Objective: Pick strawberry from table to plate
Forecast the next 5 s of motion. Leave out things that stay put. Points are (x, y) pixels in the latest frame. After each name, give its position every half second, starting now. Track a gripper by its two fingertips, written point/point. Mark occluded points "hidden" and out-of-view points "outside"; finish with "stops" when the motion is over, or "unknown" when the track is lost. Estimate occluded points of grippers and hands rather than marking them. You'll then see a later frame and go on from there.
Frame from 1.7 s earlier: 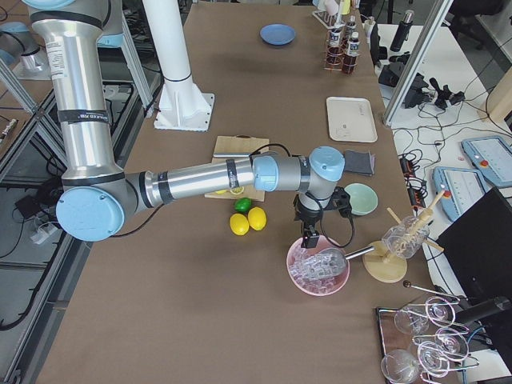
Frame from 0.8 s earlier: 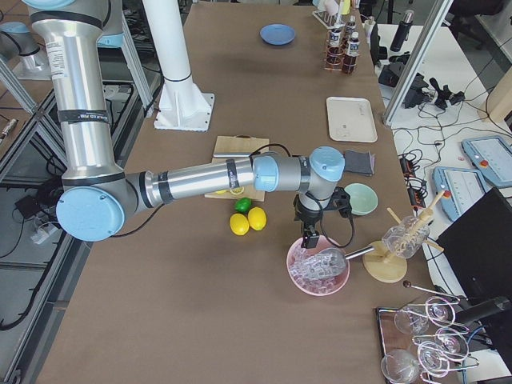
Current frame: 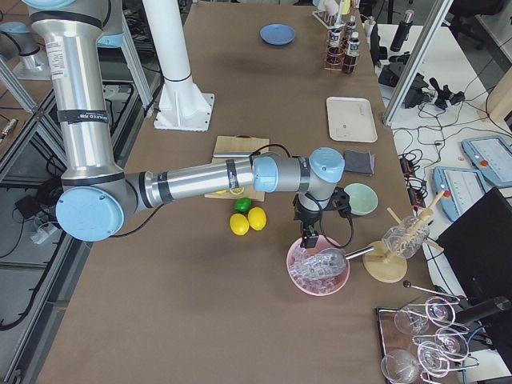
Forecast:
right gripper: (304, 246)/(312, 242) (304, 246)/(312, 242) (303, 245)/(311, 242) (302, 245)/(310, 242) (300, 244)/(308, 241) (298, 243)/(307, 240) (298, 239)/(307, 236) (298, 237)/(307, 234) (298, 236)/(307, 233) stops
left gripper: outside outside outside outside outside outside (286, 11)/(286, 9) (285, 17)/(285, 14) (284, 23)/(285, 20) (283, 29)/(284, 26) (284, 29)/(284, 26)

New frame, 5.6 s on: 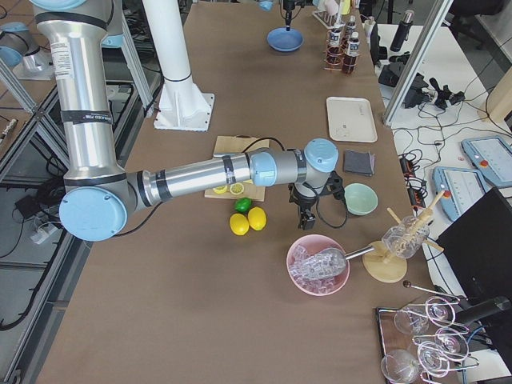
blue plate: (285, 39) (286, 55) (288, 71) (282, 89) (275, 104) (269, 112) stops
red strawberry: hidden hidden (281, 172) (281, 172) (281, 172) (281, 172) (281, 172) (281, 171) (284, 148) (283, 129) (272, 120)
right gripper: (302, 230)/(311, 226) (302, 204)/(310, 201) (302, 178)/(308, 175) (296, 172)/(301, 169) (288, 172)/(293, 170) (283, 174)/(289, 172) (282, 174)/(288, 172) (282, 174)/(287, 170) (284, 150)/(289, 147) (282, 132)/(286, 129) (271, 122)/(274, 120)
left gripper: (288, 31)/(288, 29) (287, 46)/(287, 44) (285, 61)/(285, 58) (278, 79)/(279, 76) (271, 93)/(272, 90) (266, 100)/(266, 97) (265, 101)/(265, 98) (264, 102)/(264, 99) (271, 91)/(271, 87) (279, 79)/(280, 76) (289, 68)/(289, 65)

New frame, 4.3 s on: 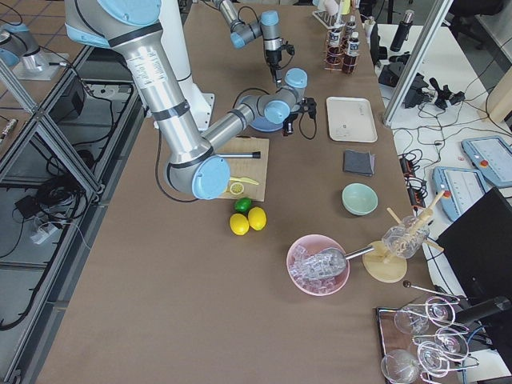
red strawberry: (286, 133) (276, 123) (266, 114) (265, 115) hidden hidden hidden hidden (265, 115) stops
right gripper: (286, 135)/(290, 133) (275, 126)/(279, 123) (265, 117)/(267, 114) (264, 119)/(267, 116) (271, 124)/(273, 122) (281, 132)/(284, 130) (287, 159)/(292, 156) (288, 211)/(295, 207) (289, 262)/(298, 258) (289, 281)/(299, 277) (289, 281)/(298, 277)
left gripper: (275, 83)/(276, 80) (285, 72)/(286, 69) (294, 61)/(295, 58) (294, 61)/(295, 58) (294, 54)/(295, 51) (294, 43)/(294, 40) (294, 37)/(294, 34) outside outside outside outside

